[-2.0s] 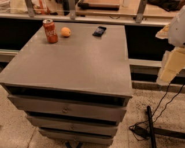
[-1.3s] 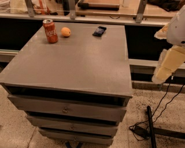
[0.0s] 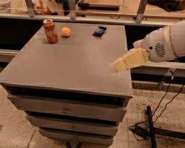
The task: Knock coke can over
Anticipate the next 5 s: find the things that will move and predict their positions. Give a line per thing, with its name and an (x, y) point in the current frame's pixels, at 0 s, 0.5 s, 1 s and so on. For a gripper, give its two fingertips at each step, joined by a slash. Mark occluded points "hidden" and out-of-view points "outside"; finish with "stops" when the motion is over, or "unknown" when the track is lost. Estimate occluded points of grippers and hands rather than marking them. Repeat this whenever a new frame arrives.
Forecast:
robot gripper: (111, 68)/(134, 44) (97, 62)/(129, 41) (92, 58)/(126, 38) (91, 54)/(124, 37) (83, 50)/(118, 33) (73, 44)/(108, 28) (63, 40)/(99, 24) (58, 43)/(90, 26) (54, 42)/(87, 25) (48, 41)/(80, 25) (44, 39)/(75, 25)

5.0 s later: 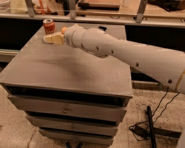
red coke can: (50, 31) (50, 31) (50, 31) (50, 31) (50, 31) (50, 31) (49, 32) (54, 27) (62, 21) (72, 17) (73, 9)
robot gripper: (44, 39)/(75, 25) (44, 40)/(73, 28) (45, 41)/(73, 29) (42, 40)/(68, 28) (38, 39)/(64, 27) (37, 37)/(60, 26) (38, 34)/(54, 26) (47, 29)/(58, 23) (56, 23)/(66, 16) (67, 21)/(77, 12) (67, 13)/(77, 4)

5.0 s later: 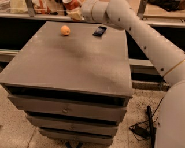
red coke can: (73, 9) (69, 3) (64, 3) (62, 10) (65, 24) (70, 31) (73, 36) (72, 40) (73, 41) (74, 42) (74, 44)
robot gripper: (67, 13)/(77, 4) (63, 4)/(73, 1) (60, 6)/(67, 0) (61, 16)/(62, 5) (66, 31)/(62, 18) (73, 38)/(66, 26) (76, 43)/(68, 30) (76, 46)/(68, 34) (76, 47)/(69, 35) (77, 49)/(70, 36) (77, 51)/(70, 38)

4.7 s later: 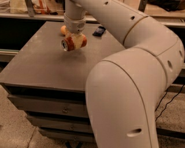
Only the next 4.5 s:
red coke can: (74, 43) (74, 45) (74, 46) (75, 47) (76, 50) (76, 53) stops
robot gripper: (77, 49)/(70, 37) (77, 51)/(70, 39) (77, 53)/(70, 40) (78, 54)/(71, 41) (79, 56)/(70, 42) (82, 59)/(68, 41) (84, 60)/(65, 35) (84, 60)/(67, 34) (85, 57)/(73, 29) (86, 54)/(79, 25)

